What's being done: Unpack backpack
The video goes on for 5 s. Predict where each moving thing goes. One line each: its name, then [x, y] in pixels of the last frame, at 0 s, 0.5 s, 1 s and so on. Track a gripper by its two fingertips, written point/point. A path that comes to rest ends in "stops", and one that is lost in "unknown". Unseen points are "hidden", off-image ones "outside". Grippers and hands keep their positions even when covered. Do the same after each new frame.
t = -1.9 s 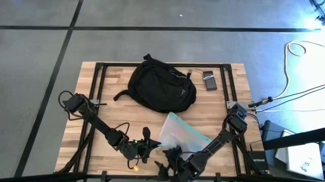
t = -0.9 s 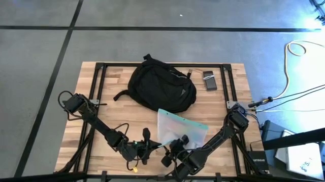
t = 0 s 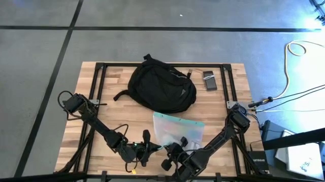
small black-and-white box: [196, 146] [198, 145] [198, 144] [199, 143] [200, 143] [201, 141] [200, 140] [198, 142] stops
robot's left gripper: [161, 148]/[161, 148] [161, 148]/[161, 148] [161, 148]/[161, 148] [161, 148]/[161, 148] [161, 147]/[161, 147] [161, 148]/[161, 148] [161, 148]/[161, 148] [161, 148]/[161, 148] [162, 146]/[160, 154] [162, 149]/[160, 160] [164, 141]/[161, 151]
robot's right gripper: [164, 145]/[164, 145] [173, 150]/[173, 150] [182, 154]/[182, 154] [191, 156]/[191, 156] [202, 154]/[202, 154] [213, 154]/[213, 154] [218, 154]/[218, 154] [215, 154]/[217, 152] [207, 157]/[216, 152] [199, 159]/[208, 151] [193, 149]/[204, 143]

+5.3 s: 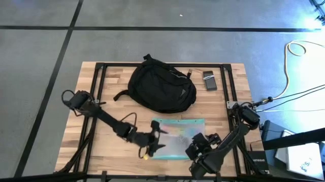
translucent mesh pouch with teal trim: [178, 139] [178, 139] [178, 139] [178, 139] [178, 139] [179, 137] [178, 134] [177, 130] [177, 128] stops
pack of pastel highlighters: [181, 132] [181, 132] [181, 132] [181, 132] [181, 132] [181, 131] [181, 129] [180, 127] [179, 125] stops
small black-and-white box: [197, 144] [197, 144] [196, 144] [195, 144] [195, 144] [194, 144] [193, 143] [193, 142] [193, 139] stops
robot's left gripper: [168, 134]/[166, 145] [167, 130]/[164, 141] [168, 132]/[164, 143] [162, 131]/[160, 142] [162, 131]/[160, 142] [162, 131]/[160, 142] [162, 131]/[159, 142] [162, 132]/[160, 143] [162, 134]/[159, 145] stops
robot's right gripper: [195, 142]/[205, 136] [183, 132]/[191, 123] [175, 124]/[181, 115] [179, 124]/[185, 116] [179, 123]/[183, 116] [180, 122]/[181, 120] [180, 119]/[180, 119] [182, 115]/[182, 115] [182, 107]/[182, 107] [179, 112]/[180, 110] [179, 119]/[183, 108]

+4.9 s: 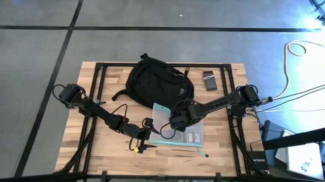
translucent mesh pouch with teal trim: [177, 127] [177, 127] [176, 126] [176, 126] [174, 124] [174, 121] [174, 118] [177, 116] [182, 115] [189, 115] [192, 115]
small black-and-white box: [193, 138] [193, 138] [193, 135] [193, 135] [190, 134] [188, 133] [187, 131] [188, 132] [190, 133] [193, 134] [195, 133]
light blue correction tape: hidden hidden hidden hidden hidden hidden [162, 131] [162, 129] [164, 126] [167, 125] [168, 126]
robot's right gripper: [179, 118]/[183, 107] [180, 117]/[184, 108] [175, 116]/[179, 108] [176, 115]/[176, 115] [176, 111]/[176, 111] [177, 107]/[177, 107] [178, 105]/[178, 105] [181, 104]/[181, 104] [188, 104]/[188, 104] [198, 107]/[198, 107] [200, 106]/[200, 106]

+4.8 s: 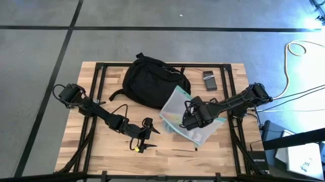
translucent mesh pouch with teal trim: [192, 115] [191, 115] [186, 110] [184, 109] [183, 108] [181, 105] [180, 101] [178, 96] [174, 81] [172, 78] [172, 82]
pack of pastel highlighters: [179, 119] [178, 119] [171, 118] [162, 118] [161, 118] [159, 119] [158, 120] stops
small black-and-white box: [195, 134] [195, 131] hidden hidden hidden hidden hidden [191, 123] stops
robot's right gripper: [200, 107]/[200, 107] [198, 104]/[198, 104] [192, 102]/[192, 102] [192, 102]/[192, 102] [192, 101]/[192, 101] [193, 95]/[193, 95] [193, 93]/[193, 93] [192, 91]/[192, 91] [190, 72]/[190, 72] [178, 77]/[178, 77] [173, 91]/[173, 91]

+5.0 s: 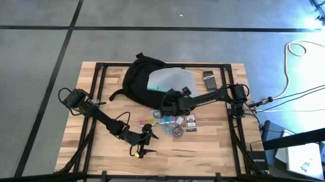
translucent mesh pouch with teal trim: [172, 82] [170, 92] [169, 88] [168, 93] stops
robot's left gripper: [159, 139]/[156, 150] [159, 139]/[156, 150] [159, 139]/[156, 150] [159, 139]/[156, 151] [158, 139]/[155, 150] [155, 133]/[154, 144] [147, 115]/[151, 125] [156, 115]/[159, 125] [160, 128]/[160, 128] [160, 123]/[160, 123] [158, 118]/[158, 118]
robot's right gripper: [173, 91]/[173, 91] [170, 104]/[173, 102] [165, 100]/[175, 94] [164, 113]/[171, 104] [163, 115]/[169, 106] [163, 129]/[167, 120] [168, 138]/[174, 130] [167, 140]/[173, 132] stops

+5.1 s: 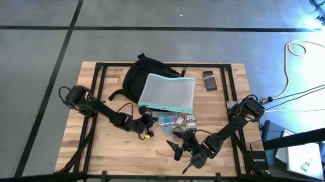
robot's left gripper: [158, 119]/[158, 119] [159, 123]/[159, 123] [157, 123]/[157, 123] [157, 123]/[157, 123] [152, 126]/[152, 126] [156, 139]/[156, 139] [155, 117]/[155, 117] [153, 105]/[153, 109] [155, 106]/[154, 112] [158, 104]/[157, 110] [158, 102]/[157, 108]
robot's right gripper: [167, 140]/[172, 133] [167, 139]/[173, 131] [167, 140]/[172, 131] [167, 140]/[172, 131] [166, 140]/[172, 131] [167, 139]/[173, 130] [164, 120]/[171, 112] [185, 93]/[193, 85] [184, 74]/[189, 68] [182, 79]/[184, 74] [185, 85]/[186, 81]

